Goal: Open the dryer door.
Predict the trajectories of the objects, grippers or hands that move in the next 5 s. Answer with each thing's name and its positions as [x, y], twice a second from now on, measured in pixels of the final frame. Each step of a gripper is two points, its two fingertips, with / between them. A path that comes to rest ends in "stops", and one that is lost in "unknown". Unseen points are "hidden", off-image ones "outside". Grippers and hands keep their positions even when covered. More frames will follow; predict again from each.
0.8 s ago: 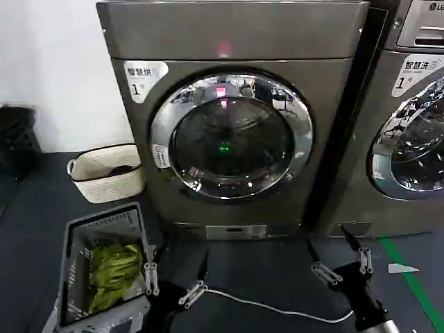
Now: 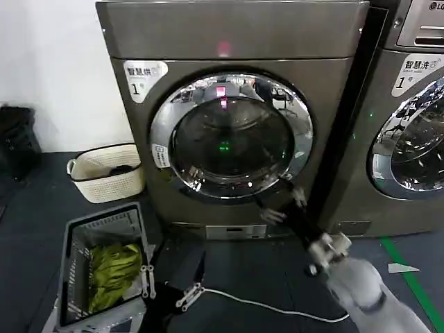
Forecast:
round chrome and glass dryer door: [232, 136] [232, 136] [232, 136] [232, 136] [232, 136] [232, 136] [230, 141] [230, 156] [244, 176] [269, 192] [304, 204]
left gripper: [166, 239]/[205, 250] [166, 239]/[205, 250] [164, 241]/[203, 254] [162, 243]/[201, 257] [159, 246]/[198, 258] [156, 247]/[195, 260] [124, 247]/[165, 262] [71, 228]/[117, 237] [85, 198]/[123, 212] [136, 195]/[175, 219] [203, 197]/[238, 223]
right gripper: [252, 195]/[279, 176] [218, 175]/[244, 152] [187, 169]/[213, 144] [171, 165]/[195, 143] [161, 159]/[181, 139] [152, 164]/[169, 143] [149, 182]/[166, 156] [167, 223]/[176, 180] [219, 267]/[215, 205] [348, 251]/[349, 211] outside

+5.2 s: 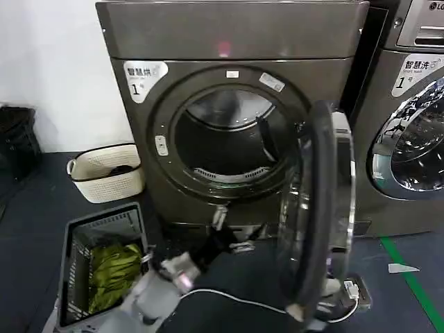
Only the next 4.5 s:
round chrome and glass dryer door: [320, 207] [354, 207] [378, 195] [392, 186] [395, 183] stops
left gripper: [233, 199]/[266, 224] [287, 190]/[310, 223] [325, 181]/[350, 214] [338, 179]/[354, 209] [329, 186]/[343, 218] [262, 213]/[277, 247] [182, 244]/[187, 265] [120, 264]/[118, 271] [100, 265]/[101, 268] [98, 265]/[99, 268]

